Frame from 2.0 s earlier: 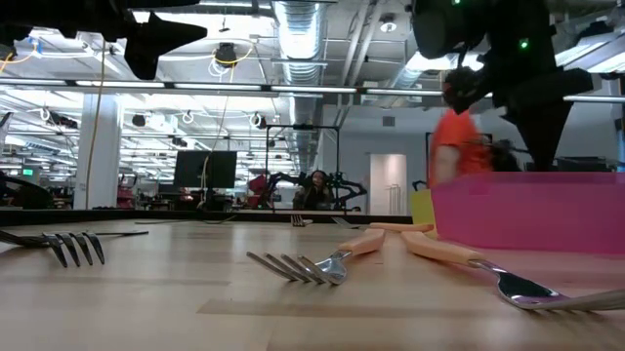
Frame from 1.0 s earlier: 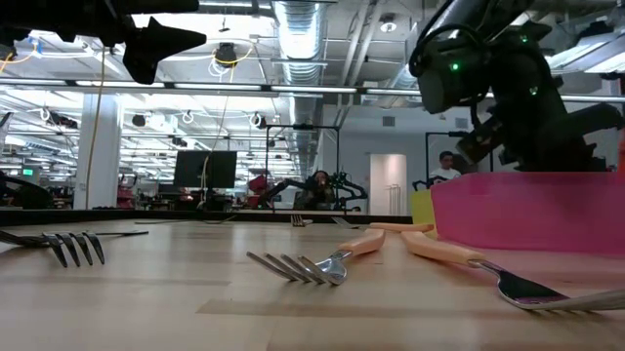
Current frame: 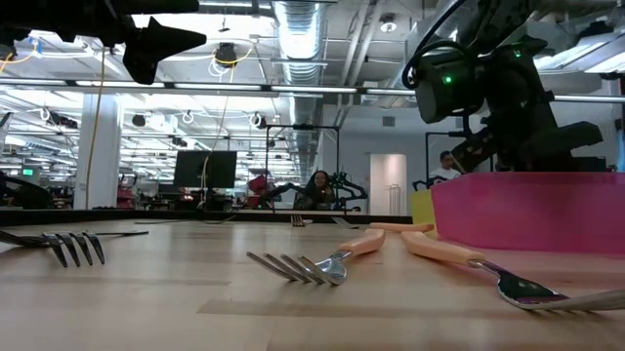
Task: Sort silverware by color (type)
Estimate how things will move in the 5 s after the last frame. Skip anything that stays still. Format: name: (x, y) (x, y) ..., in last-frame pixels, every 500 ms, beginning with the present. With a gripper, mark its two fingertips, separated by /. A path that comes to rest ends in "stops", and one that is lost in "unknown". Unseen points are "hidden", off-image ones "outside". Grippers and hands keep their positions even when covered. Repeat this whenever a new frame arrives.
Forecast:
orange-handled fork: (508, 276) (508, 276) (508, 276) (508, 276) (508, 276) (508, 276) (508, 276) (508, 276) (508, 276) (498, 278) (418, 269)
robot's left gripper: (206, 37)/(199, 9) (206, 37)/(199, 9) (205, 39)/(199, 12) (205, 40)/(199, 12) (205, 40)/(199, 12) (205, 38)/(197, 10) (204, 46)/(196, 19) (203, 49)/(196, 22) (203, 51)/(196, 24) stops
robot's right gripper: (569, 229)/(565, 228) (565, 230)/(562, 229) (570, 228)/(560, 225) (505, 164)/(497, 168) (391, 32)/(376, 54) (489, 55)/(448, 75) (527, 153)/(466, 151) (501, 194)/(443, 184) (507, 282)/(450, 269) (493, 285)/(467, 280) (443, 269)/(425, 266)

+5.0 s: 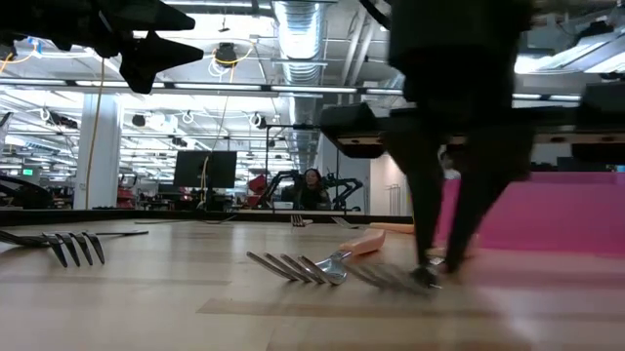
orange-handled fork: (418, 269) (303, 162) (221, 55) hidden hidden hidden hidden hidden hidden hidden hidden
robot's left gripper: (203, 53)/(195, 27) (203, 53)/(195, 27) (203, 53)/(195, 27) (203, 53)/(196, 27) (203, 53)/(196, 27) (203, 55)/(197, 29) (203, 55)/(197, 29) (203, 56)/(197, 32) (199, 61)/(198, 41) (181, 49)/(180, 27) (179, 49)/(177, 27)
robot's right gripper: (443, 269)/(425, 266) (345, 181)/(332, 179) (199, 38)/(194, 40) outside outside outside outside outside outside outside outside

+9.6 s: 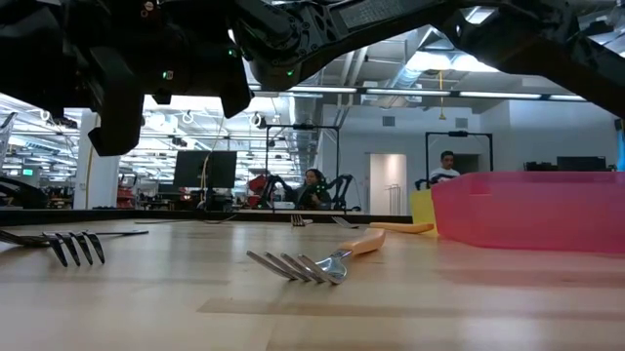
all-metal fork: (61, 243) (61, 243) (61, 243) (61, 243) (61, 243) (61, 243) (61, 243) (58, 243) (47, 243) (74, 237) (78, 236)
robot's left gripper: (179, 55)/(179, 36) (179, 54)/(178, 36) (179, 55)/(178, 36) (178, 55)/(177, 37) (168, 63)/(166, 45) stops
robot's right gripper: outside outside outside outside (265, 99)/(243, 111) (95, 221)/(108, 219) (56, 196)/(91, 203) (50, 206)/(88, 206) (56, 246)/(94, 240) (158, 265)/(181, 254) (112, 177)/(139, 173)

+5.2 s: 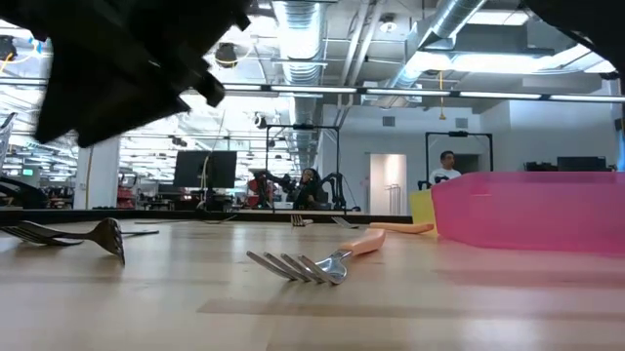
all-metal fork: (78, 236) (78, 236) (80, 237) (79, 233) (81, 232) (95, 192) (133, 128) (208, 66) (280, 43) (338, 25) (398, 39)
robot's right gripper: (45, 144)/(86, 148) (59, 219)/(100, 212) (62, 241)/(96, 234) (90, 248)/(100, 246) (103, 248)/(106, 247) (111, 224)/(113, 223) (153, 131)/(155, 131) (225, 73)/(226, 74) (292, 53)/(293, 53) (347, 24)/(347, 24) (407, 42)/(407, 43)

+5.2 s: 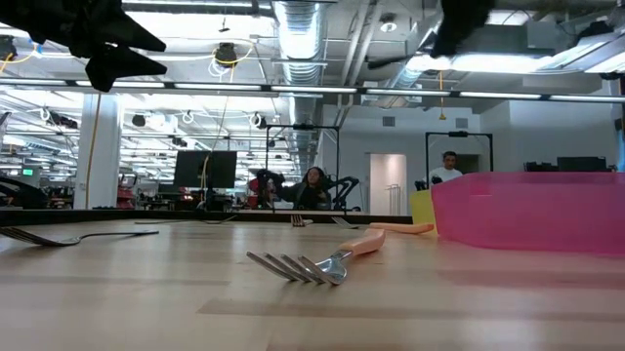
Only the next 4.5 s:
all-metal fork: (422, 54) (474, 103) (526, 149) hidden hidden hidden hidden hidden hidden hidden
robot's left gripper: (165, 70)/(165, 51) (165, 70)/(165, 52) (165, 72)/(165, 53) (165, 72)/(165, 54) (165, 73)/(167, 56) (165, 73)/(167, 56) (165, 73)/(167, 56) (165, 73)/(167, 56) (175, 91)/(184, 78) (189, 140)/(198, 139)
robot's right gripper: (431, 59)/(432, 60) (480, 109)/(480, 110) (534, 156)/(534, 156) (578, 185)/(577, 185) (599, 223)/(599, 223) (611, 231)/(610, 231) (610, 223)/(609, 222) (568, 156)/(565, 157) (511, 103)/(509, 107) (507, 97)/(505, 102)

